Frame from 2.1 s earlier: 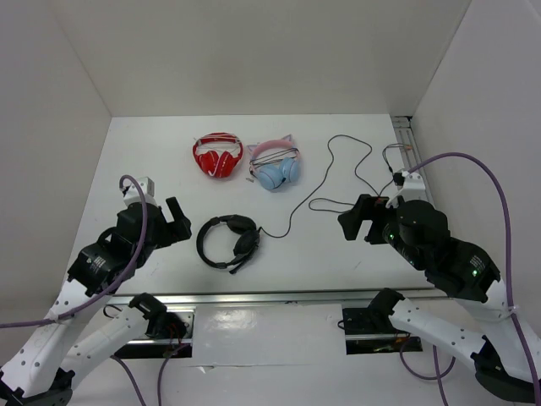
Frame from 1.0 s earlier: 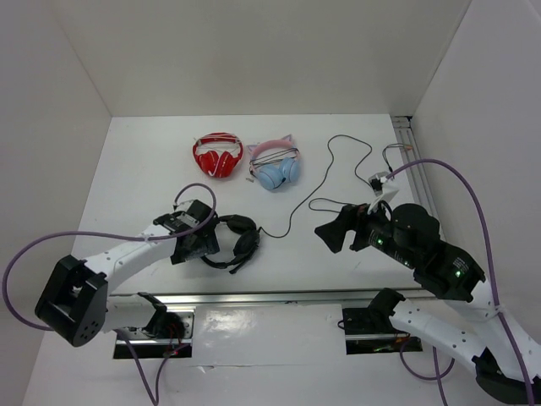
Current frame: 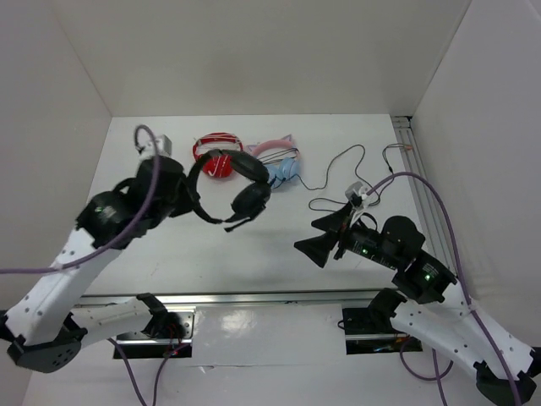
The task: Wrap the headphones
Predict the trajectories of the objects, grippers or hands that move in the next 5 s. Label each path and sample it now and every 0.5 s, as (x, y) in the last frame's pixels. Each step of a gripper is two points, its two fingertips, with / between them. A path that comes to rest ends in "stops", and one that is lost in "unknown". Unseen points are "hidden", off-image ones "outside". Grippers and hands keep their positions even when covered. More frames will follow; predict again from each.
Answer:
black wired headset: (231, 189) (213, 176) (211, 182) (206, 178) (184, 159) (173, 145) (172, 149) (182, 179) (202, 191) (203, 172) (202, 170)
robot's left gripper: (196, 196)/(197, 195) (168, 176)/(170, 175) (168, 181)/(170, 181) (164, 180)/(166, 180) (154, 181)/(155, 180) (149, 173)/(149, 171) (143, 180)/(144, 178) (145, 198)/(146, 197) (168, 209)/(170, 209) (167, 180)/(168, 179) (179, 199)/(180, 197)
robot's right gripper: (293, 241)/(309, 222) (273, 214)/(293, 194) (258, 211)/(271, 197) (233, 222)/(234, 220) (198, 240)/(198, 240) (189, 250)/(189, 250) (190, 278)/(190, 278) (210, 254)/(210, 254) (261, 204)/(261, 204) (241, 238)/(241, 238) (198, 249)/(198, 249)

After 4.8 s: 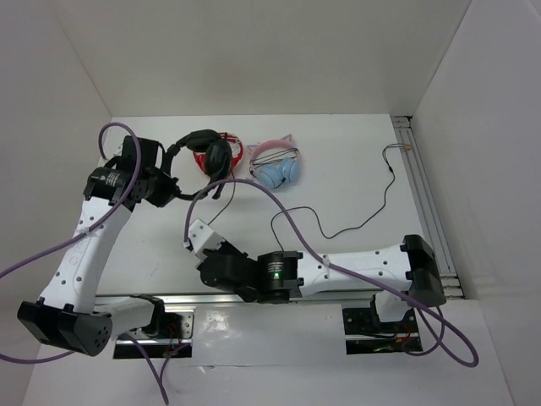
black wired headset: (200, 163) (204, 184) (209, 201) (217, 220) (235, 235) (239, 242) (228, 223) (212, 185) (198, 142) (189, 164) (217, 210)
robot's left gripper: (176, 192)/(177, 190) (182, 209)/(183, 208) (182, 218)/(183, 217) (185, 231)/(186, 230) (204, 234)/(205, 234) (203, 226)/(205, 226) (192, 208)/(194, 209) (175, 185)/(177, 185) (156, 144)/(158, 143) (148, 170)/(149, 169) (186, 212)/(188, 213)
robot's right gripper: (214, 250)/(214, 250) (186, 231)/(186, 231) (182, 219)/(182, 219) (201, 198)/(201, 198) (253, 168)/(253, 168) (274, 158)/(274, 158) (246, 203)/(246, 203) (206, 236)/(208, 234) (217, 264)/(217, 264) (205, 294)/(205, 294) (244, 205)/(244, 205)

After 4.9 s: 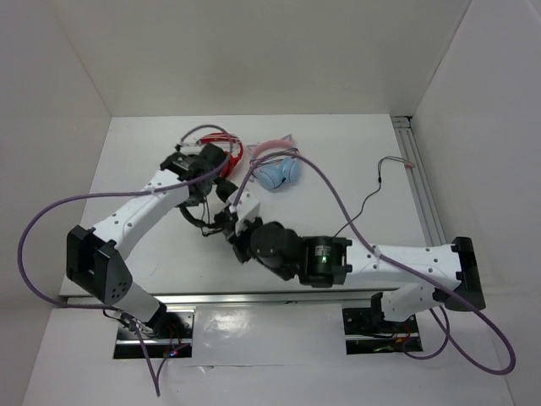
black wired headset: (212, 205) (242, 233) (241, 214) (236, 187) (205, 151) (178, 132) (191, 172) (219, 200) (250, 228) (251, 219) (236, 192)
robot's left gripper: (178, 203)/(180, 203) (203, 221)/(205, 222) (207, 213)/(208, 214) (201, 184)/(202, 184) (157, 141)/(159, 140) (142, 146)/(143, 145) (155, 185)/(156, 185) (185, 201)/(186, 200) (211, 222)/(212, 223) (223, 220)/(224, 221) (198, 186)/(200, 186)
robot's right gripper: (224, 229)/(224, 229) (291, 169)/(291, 169) (283, 170)/(283, 170) (226, 216)/(227, 215) (237, 248)/(239, 247) (236, 270)/(236, 270) (219, 243)/(219, 243) (236, 203)/(236, 203) (292, 167)/(292, 167) (286, 178)/(286, 178) (229, 225)/(230, 224)

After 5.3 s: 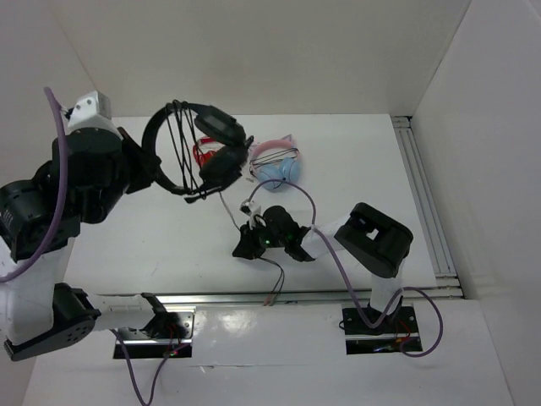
black wired headset: (199, 151) (191, 166) (183, 180) (234, 220) (260, 238) (254, 215) (249, 207) (243, 189) (240, 190) (238, 193) (228, 188)
robot's left gripper: (158, 156)/(159, 156) (146, 138)/(148, 138) (151, 191)/(153, 191) (202, 218)/(204, 219) (226, 225)/(227, 225) (219, 193)/(220, 194) (211, 192)/(212, 192) (205, 183)/(206, 183) (197, 185)/(199, 184) (200, 188)/(202, 188) (181, 181)/(182, 181)
robot's right gripper: (233, 253)/(235, 251) (243, 265)/(243, 265) (221, 268)/(221, 268) (273, 188)/(273, 188) (312, 174)/(312, 174) (256, 207)/(257, 207) (221, 240)/(223, 237) (224, 252)/(226, 248) (234, 246)/(241, 239) (238, 237)/(244, 231) (236, 255)/(236, 254)

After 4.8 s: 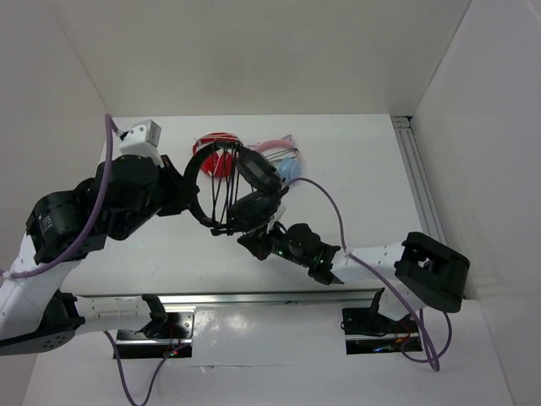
black wired headset: (235, 189) (212, 188) (222, 228) (244, 250) (252, 250) (261, 252) (249, 255) (249, 253) (275, 227) (339, 199) (351, 203)
robot's left gripper: (194, 185)/(196, 185) (161, 179)/(163, 178) (189, 222)/(190, 222) (221, 241)/(223, 241) (217, 235)/(219, 236) (232, 233)/(234, 234) (222, 237)/(223, 238) (220, 238)/(221, 238) (241, 219)/(242, 219) (309, 194)/(311, 194) (323, 198)/(324, 198)
robot's right gripper: (239, 238)/(239, 238) (214, 286)/(215, 285) (225, 258)/(226, 257) (266, 228)/(267, 227) (264, 219)/(270, 212) (273, 211)/(283, 200) (281, 204)/(305, 186) (298, 186)/(329, 178) (316, 178)/(347, 178) (327, 184)/(358, 184) (331, 192)/(362, 189)

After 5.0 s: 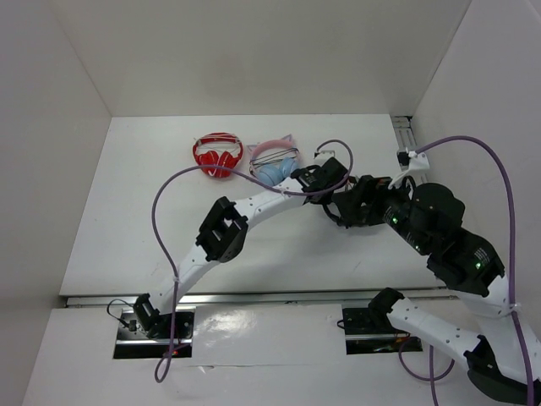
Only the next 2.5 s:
black wired headset: (352, 203) (350, 177) (345, 168) stops
robot's left gripper: (323, 198)/(324, 198) (317, 173)/(319, 172) (307, 169)/(330, 161) (319, 159)/(347, 156) (222, 194)/(257, 197) (144, 237)/(178, 237)
robot's right gripper: (331, 192)/(361, 189) (328, 202)/(357, 199) (324, 208)/(352, 203) (327, 205)/(355, 200) (336, 201)/(368, 199) (357, 218)/(391, 216)

